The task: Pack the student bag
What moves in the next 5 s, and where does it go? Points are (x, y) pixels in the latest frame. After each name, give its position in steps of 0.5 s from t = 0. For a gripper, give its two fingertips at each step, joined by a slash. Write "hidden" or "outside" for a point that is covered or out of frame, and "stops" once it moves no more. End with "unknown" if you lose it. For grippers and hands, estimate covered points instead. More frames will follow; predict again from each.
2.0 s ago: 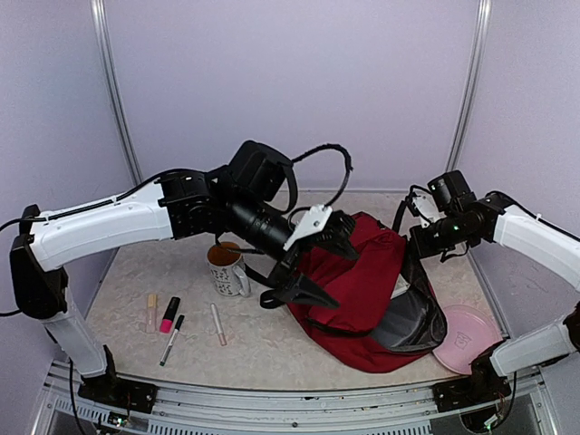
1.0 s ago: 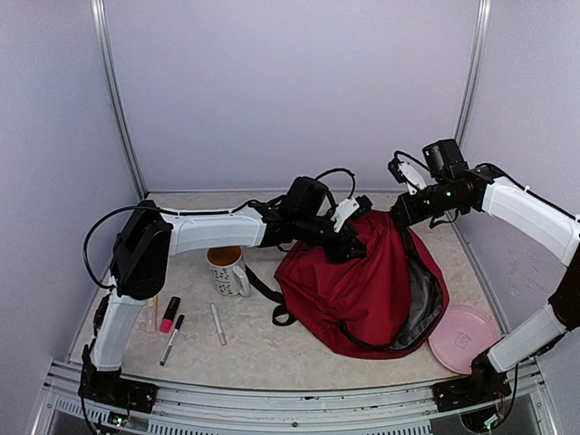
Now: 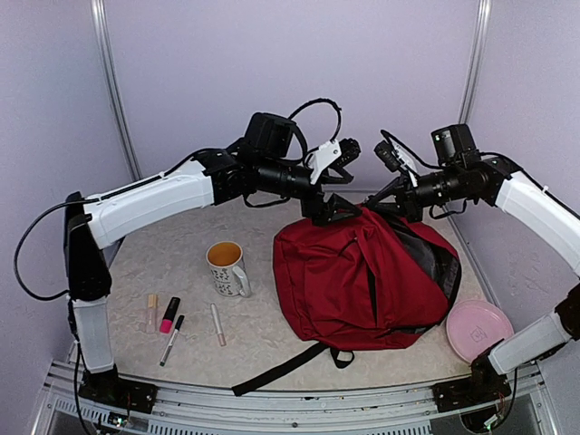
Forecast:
red backpack: (363, 277) (362, 281) (339, 276) (332, 273) (343, 276) (334, 286) (323, 288) (317, 283) (311, 276) (304, 269) (297, 282)
robot's left gripper: (353, 185)/(361, 217) (354, 230)/(354, 231) (326, 228)/(326, 229) (305, 220)/(305, 221) (321, 234)/(321, 235) (345, 260)/(342, 301) (356, 177)/(376, 217) (353, 208)/(354, 209) (337, 190)/(338, 191) (322, 182)/(323, 183) (309, 213)/(309, 215)
robot's right gripper: (369, 205)/(369, 205) (370, 213)/(370, 213) (391, 216)/(391, 216) (425, 215)/(425, 215) (429, 175)/(429, 175) (391, 174)/(391, 174) (384, 176)/(384, 176) (388, 181)/(388, 181) (433, 209)/(433, 209) (465, 188)/(465, 188) (401, 226)/(402, 224)

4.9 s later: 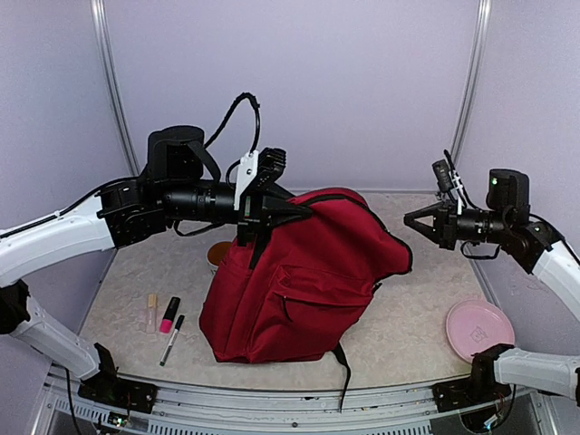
red backpack: (298, 276) (292, 298) (292, 298) (323, 275) (368, 247) (375, 250) (377, 259) (374, 281) (372, 296) (367, 288) (361, 284)
robot's left gripper: (311, 209)/(311, 211) (293, 239)/(292, 241) (293, 239)/(292, 241) (314, 215)/(314, 216) (328, 181)/(336, 210) (335, 193)/(338, 251) (353, 238)/(353, 240) (327, 279)/(327, 281) (326, 285)/(326, 287) (329, 245)/(329, 247) (322, 271)/(322, 273)
robot's right gripper: (405, 219)/(406, 219) (391, 247)/(387, 234) (358, 273)/(357, 270) (375, 203)/(375, 203) (381, 181)/(381, 181) (372, 233)/(372, 233) (374, 247)/(376, 236) (402, 249)/(402, 240) (401, 293)/(397, 286) (383, 317)/(379, 311) (366, 291)/(368, 284)

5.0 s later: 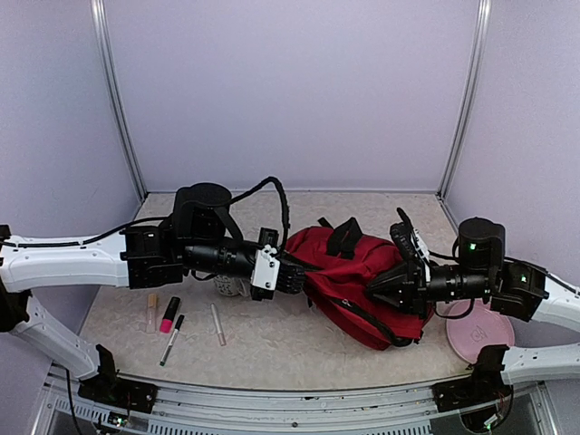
robot's left gripper: (322, 272)/(322, 274) (335, 257)/(335, 259) (338, 254)/(338, 255) (339, 257)/(339, 259) (340, 259)/(341, 260) (343, 259)/(343, 261) (343, 259)/(344, 261) (346, 258)/(346, 260) (345, 257)/(345, 259) (345, 256)/(345, 258) (345, 251)/(346, 253)
robot's right gripper: (366, 290)/(368, 283) (379, 313)/(377, 306) (377, 319)/(376, 315) (366, 304)/(366, 298) (383, 292)/(383, 285) (382, 300)/(382, 294) (370, 307)/(370, 302) (364, 313)/(364, 303) (386, 293)/(386, 293) (375, 303)/(375, 298) (352, 303)/(353, 295)

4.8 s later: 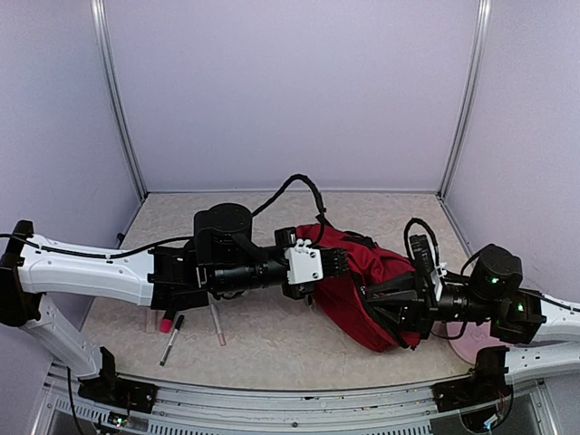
red backpack: (363, 285) (362, 282) (364, 282) (364, 282) (363, 281) (364, 280) (365, 278) (365, 276) stops
robot's left gripper: (344, 252)/(345, 253) (346, 248)/(346, 250) (341, 242)/(342, 244) (338, 247)/(339, 249) (342, 245)/(343, 247) (339, 231)/(339, 232) (338, 230)/(339, 232) (339, 227)/(339, 228) (341, 226)/(341, 228) stops
robot's right gripper: (364, 303)/(365, 294) (352, 287)/(352, 286) (375, 279)/(375, 279) (374, 288)/(374, 288) (343, 297)/(343, 297) (365, 297)/(368, 292) (343, 322)/(344, 318) (350, 287)/(355, 282) (346, 276)/(352, 268) (346, 268)/(353, 258) (348, 257)/(348, 257)

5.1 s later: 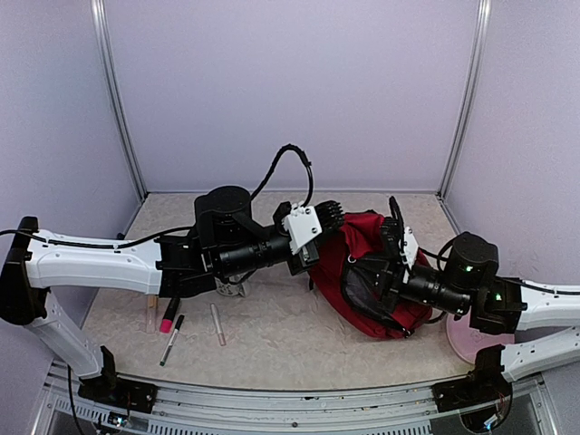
red backpack: (369, 274) (366, 273) (361, 255) (366, 250) (339, 235) (325, 228) (319, 225) (319, 225) (319, 223) (329, 214) (333, 224)
robot's left gripper: (344, 225)/(344, 226) (346, 217)/(347, 218) (333, 190)/(333, 192) (338, 170)/(339, 171) (325, 143)/(326, 144) (320, 132)/(321, 133) (324, 131)/(325, 132) (326, 129)/(326, 130) (324, 129)/(325, 130) (330, 128)/(331, 130) (313, 154)/(319, 162)
robot's right gripper: (348, 259)/(348, 259) (355, 278)/(355, 278) (382, 276)/(382, 276) (451, 229)/(451, 229) (425, 248)/(425, 248) (377, 262)/(377, 262) (354, 279)/(354, 279) (347, 284)/(347, 284) (367, 272)/(367, 272) (408, 207)/(408, 207) (399, 208)/(399, 208)

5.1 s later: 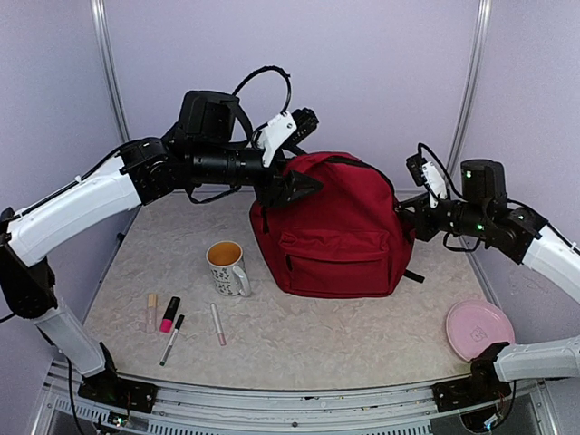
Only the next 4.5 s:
red backpack: (333, 227) (327, 237) (324, 238) (322, 238) (320, 239) (320, 239) (324, 240) (331, 238) (338, 236) (343, 233)
robot's left gripper: (311, 161)/(322, 188) (329, 128)/(341, 188) (361, 187)/(366, 215) (358, 188)/(359, 190) (356, 187)/(357, 189) (355, 185)/(355, 187) (361, 197)/(362, 199) (341, 187)/(357, 228) (246, 159)/(269, 184) (262, 181)/(282, 192)
robot's right gripper: (396, 208)/(396, 208) (383, 206)/(383, 206) (380, 207)/(380, 207) (389, 230)/(389, 230) (380, 253)/(380, 253) (380, 265)/(395, 248) (351, 219)/(366, 205) (369, 214)/(369, 214) (391, 216)/(391, 216) (390, 216)/(390, 216)

